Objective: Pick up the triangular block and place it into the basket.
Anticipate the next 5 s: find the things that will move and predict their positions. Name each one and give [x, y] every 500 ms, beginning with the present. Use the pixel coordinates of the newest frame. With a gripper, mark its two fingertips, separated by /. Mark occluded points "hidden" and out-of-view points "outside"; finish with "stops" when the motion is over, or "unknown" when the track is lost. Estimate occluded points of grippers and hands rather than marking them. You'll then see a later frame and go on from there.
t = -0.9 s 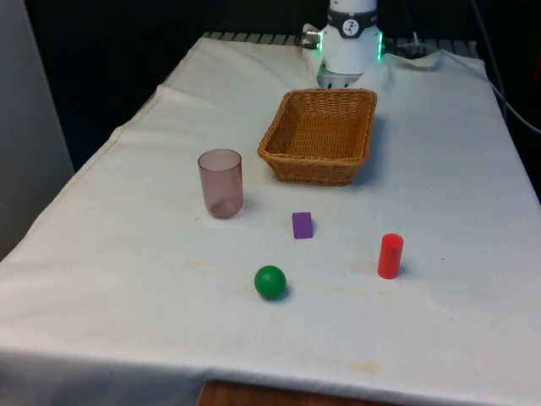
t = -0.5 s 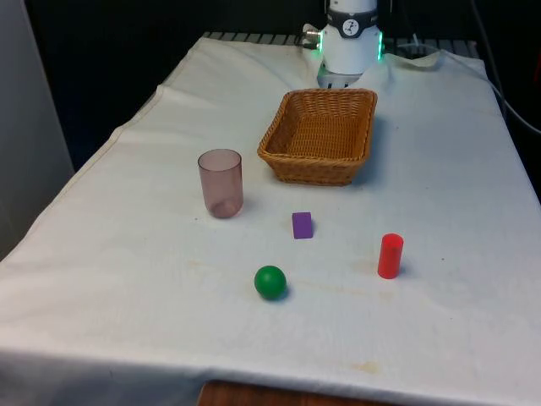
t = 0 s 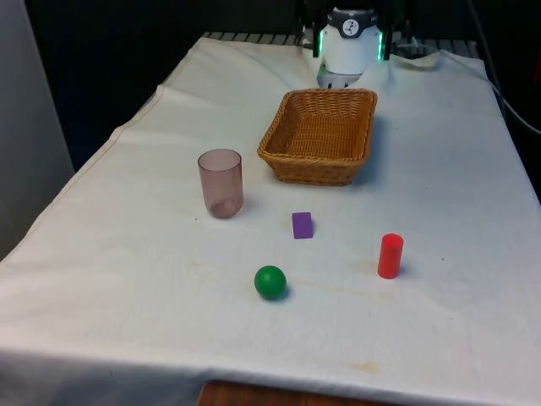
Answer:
black robot gripper: [315, 56]/[386, 59] [317, 95]/[386, 101] [314, 129]/[379, 136] [299, 155]/[363, 163] [287, 175]/[350, 182] [278, 191]/[339, 197] [273, 205]/[334, 208] [272, 215]/[331, 216] [267, 219]/[326, 218] [267, 221]/[322, 220] [275, 215]/[318, 214]

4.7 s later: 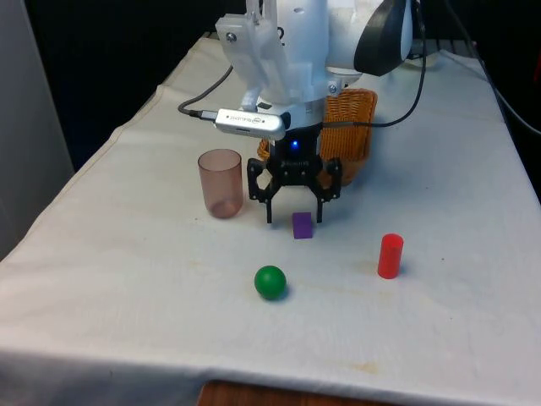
purple triangular block: [303, 225] [302, 211] [301, 197] [304, 170] [307, 140] [309, 113] [308, 96] [323, 97] [324, 110] [324, 124] [322, 140]
black robot gripper: [270, 222]/[320, 222] [278, 211]/[316, 210] [287, 199]/[313, 198] [291, 173]/[315, 172] [294, 144]/[319, 142] [297, 117]/[321, 115] [296, 100]/[320, 99] [311, 101]/[333, 99] [312, 113]/[334, 112] [313, 126]/[334, 125] [305, 133]/[337, 135]

